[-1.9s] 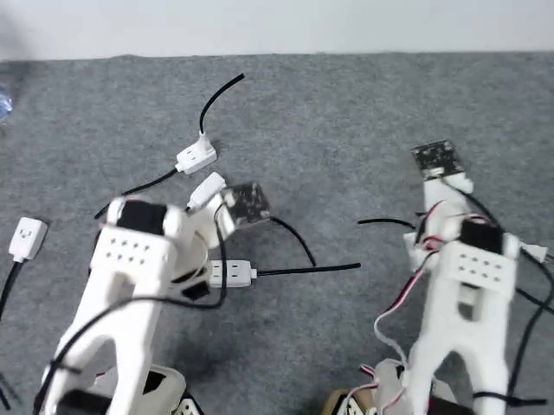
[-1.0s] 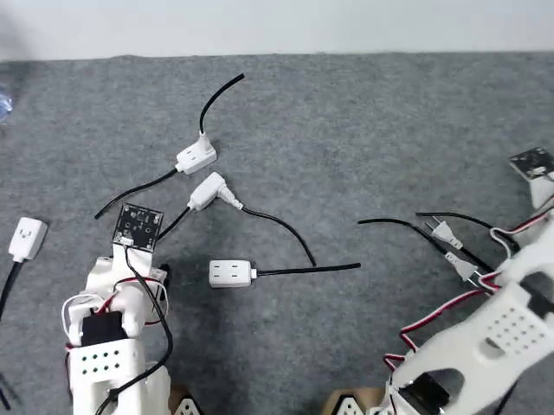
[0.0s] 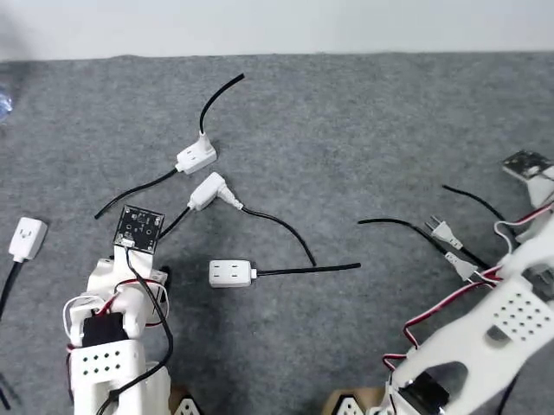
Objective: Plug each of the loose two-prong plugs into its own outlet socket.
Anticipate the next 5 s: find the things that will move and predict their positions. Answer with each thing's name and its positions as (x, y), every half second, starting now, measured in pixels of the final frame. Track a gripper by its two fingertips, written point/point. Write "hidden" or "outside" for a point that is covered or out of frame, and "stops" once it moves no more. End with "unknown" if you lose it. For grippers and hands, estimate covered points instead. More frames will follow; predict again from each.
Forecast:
white two-prong plug with black cord: (497, 223) (492, 213) (417, 242) (415, 237) (414, 239) (414, 241) (415, 243) (415, 246) (415, 246) (415, 250) (400, 248)
right gripper: (514, 239)/(523, 246) (486, 239)/(495, 244) (381, 263)/(390, 270) (382, 257)/(391, 265) (372, 218)/(412, 251) (376, 235)/(405, 272) (379, 253)/(399, 293) (381, 265)/(394, 304) (382, 268)/(393, 300) (384, 276)/(393, 289) (368, 266)/(375, 275)

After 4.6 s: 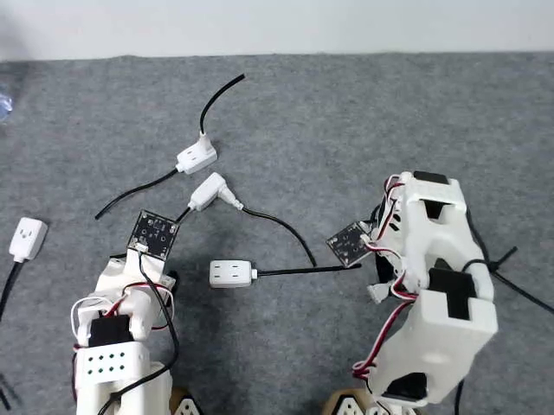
white two-prong plug with black cord: (415, 252) (396, 247) (376, 242) (367, 239) (366, 238) (368, 243) (375, 258) (382, 273) (385, 279) (381, 273) (378, 272)
right gripper: (384, 278)/(393, 287) (364, 263)/(370, 272) (344, 247)/(347, 257) (335, 240)/(336, 251) (333, 239)/(334, 249) (333, 244)/(335, 255) (338, 259)/(341, 272) (343, 274)/(346, 288) (346, 279)/(348, 293) (343, 274)/(345, 285) (341, 276)/(343, 287)

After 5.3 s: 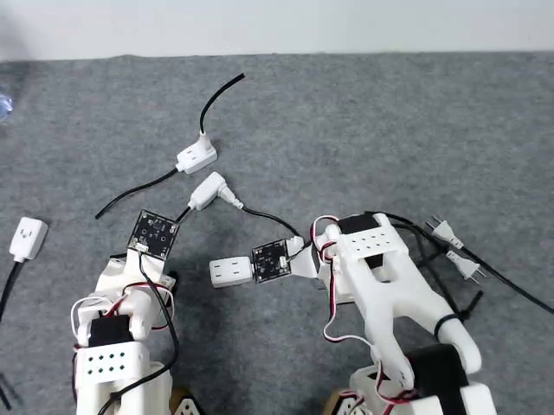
left gripper: (141, 258)/(177, 273) (141, 258)/(177, 273) (141, 258)/(177, 273) (141, 258)/(177, 273) (141, 258)/(177, 273) (141, 258)/(177, 273) (141, 258)/(177, 273) (141, 258)/(177, 273) (141, 258)/(177, 273) (141, 258)/(177, 273) (164, 248)/(202, 265)

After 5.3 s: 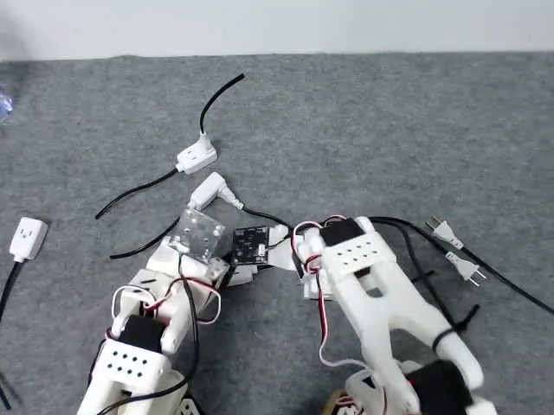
white two-prong plug with black cord: (368, 283) (344, 273) (360, 296) (362, 299) (360, 295) (355, 290) (351, 284) (346, 283) (349, 288) (351, 292) (351, 292)
left gripper: (199, 233)/(239, 252) (208, 233)/(252, 256) (173, 232)/(220, 245) (175, 235)/(221, 248) (179, 235)/(225, 249) (200, 234)/(244, 254) (222, 233)/(263, 259) (219, 233)/(262, 256) (215, 233)/(259, 255) (207, 232)/(253, 251) (197, 230)/(244, 245)
right gripper: (327, 282)/(328, 292) (303, 269)/(303, 279) (319, 290)/(319, 300) (320, 294)/(320, 305) (319, 291)/(318, 302) (314, 283)/(314, 294) (310, 275)/(309, 285) (304, 272)/(303, 283) (305, 277)/(304, 287) (308, 280)/(307, 290) (309, 280)/(307, 290)

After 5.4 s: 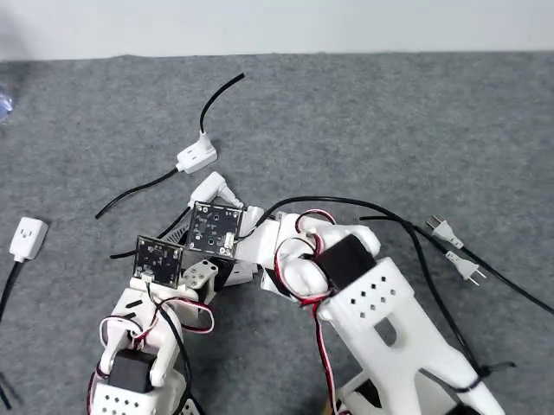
white two-prong plug with black cord: (351, 292) (348, 299) (344, 305) (337, 320) (332, 333) (332, 333) (341, 313) (366, 289) (390, 277) (390, 287) (391, 296)
left gripper: (189, 228)/(236, 239) (189, 228)/(236, 239) (189, 228)/(236, 239) (189, 228)/(236, 239) (171, 242)/(219, 251) (155, 253)/(205, 262) stops
right gripper: (309, 280)/(307, 290) (327, 289)/(325, 300) (346, 297)/(343, 309) (344, 297)/(342, 319) (315, 297)/(312, 328) (294, 306)/(287, 324) (303, 295)/(298, 306) (326, 281)/(323, 292) (348, 275)/(347, 286) (350, 282)/(348, 292) (352, 289)/(349, 299)

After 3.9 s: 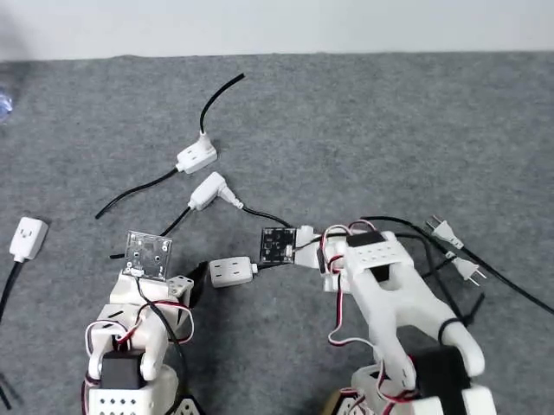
white two-prong plug with black cord: (390, 275) (390, 285) (391, 295) (391, 304) (393, 298) (399, 292) (403, 290) (402, 298) (403, 305) (401, 312) (401, 311)
right gripper: (347, 274)/(346, 284) (349, 281)/(348, 291) (351, 287)/(349, 298) (353, 294)/(351, 304) (352, 284)/(350, 295) (356, 280)/(353, 290) (357, 276)/(355, 286) (360, 283)/(356, 293) (362, 289)/(359, 299) (361, 296)/(357, 307) (361, 295)/(357, 305)

